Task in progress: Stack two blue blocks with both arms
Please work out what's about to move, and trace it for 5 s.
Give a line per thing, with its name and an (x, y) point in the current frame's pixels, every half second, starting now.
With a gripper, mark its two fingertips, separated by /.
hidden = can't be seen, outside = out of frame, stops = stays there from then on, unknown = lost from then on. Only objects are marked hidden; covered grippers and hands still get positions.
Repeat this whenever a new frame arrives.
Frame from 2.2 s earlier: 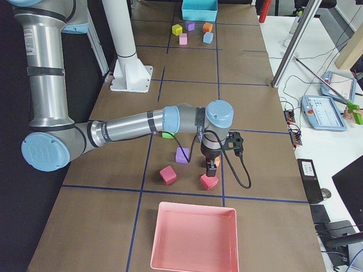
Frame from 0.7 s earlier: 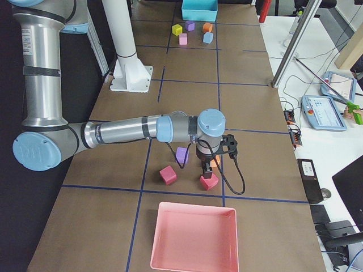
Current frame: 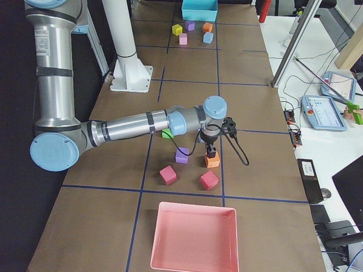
light blue block: (204, 135) (204, 135) (204, 135) (204, 135) (205, 121) (206, 100) (207, 82) (204, 80) stops
left gripper: (212, 158)/(211, 154) (213, 139)/(210, 134) (211, 138)/(208, 132) (208, 139)/(206, 133) (207, 125)/(205, 120) (206, 104)/(206, 99) (206, 85)/(207, 80) (202, 83)/(204, 79) (201, 82)/(202, 77) stops

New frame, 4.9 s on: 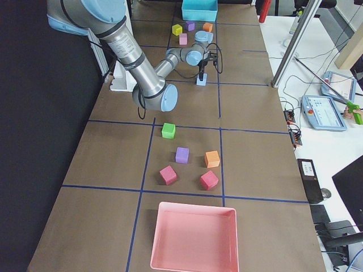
light blue block: (208, 37) (208, 37) (208, 37) (208, 37) (208, 37) (208, 37) (208, 37) (208, 41) (208, 44) (207, 53) (205, 65)
left gripper: (201, 80)/(202, 75) (200, 78)/(201, 74) (200, 77)/(201, 73) (200, 80)/(200, 76) (199, 83)/(199, 80) (199, 85)/(199, 81) (199, 85)/(199, 82) (199, 90)/(199, 87) (199, 95)/(199, 92) (200, 101)/(199, 98) (202, 108)/(201, 105)
right gripper: outside outside (207, 22)/(209, 20) (207, 29)/(209, 26) (207, 36)/(209, 33) (207, 39)/(209, 36) (207, 40)/(209, 36) (207, 43)/(209, 39) (207, 46)/(208, 42) (207, 55)/(207, 51) (205, 66)/(205, 62)

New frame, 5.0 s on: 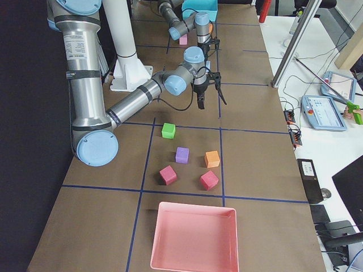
left gripper: (202, 109)/(201, 106) (202, 110)/(201, 107) (202, 112)/(201, 109) (202, 112)/(201, 110) (202, 113)/(201, 110) (202, 114)/(201, 111) (203, 114)/(201, 111) (203, 114)/(202, 112) (206, 124)/(205, 120) (213, 143)/(212, 139) (218, 159)/(217, 155)
right gripper: (205, 67)/(205, 63) (204, 69)/(204, 65) (202, 71)/(203, 67) (202, 72)/(203, 68) (202, 73)/(203, 68) (202, 72)/(203, 67) (201, 69)/(202, 64) (197, 56)/(198, 53) (196, 43)/(198, 40) (201, 23)/(202, 20) (204, 7)/(205, 5)

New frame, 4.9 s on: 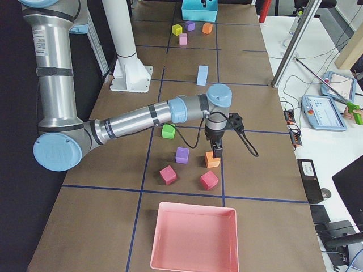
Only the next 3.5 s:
left gripper: (218, 158)/(217, 154) (219, 166)/(218, 162) (220, 174)/(218, 170) (221, 179)/(219, 175) (221, 179)/(219, 175) (221, 180)/(219, 176) (218, 183)/(217, 179) (216, 186)/(215, 181)

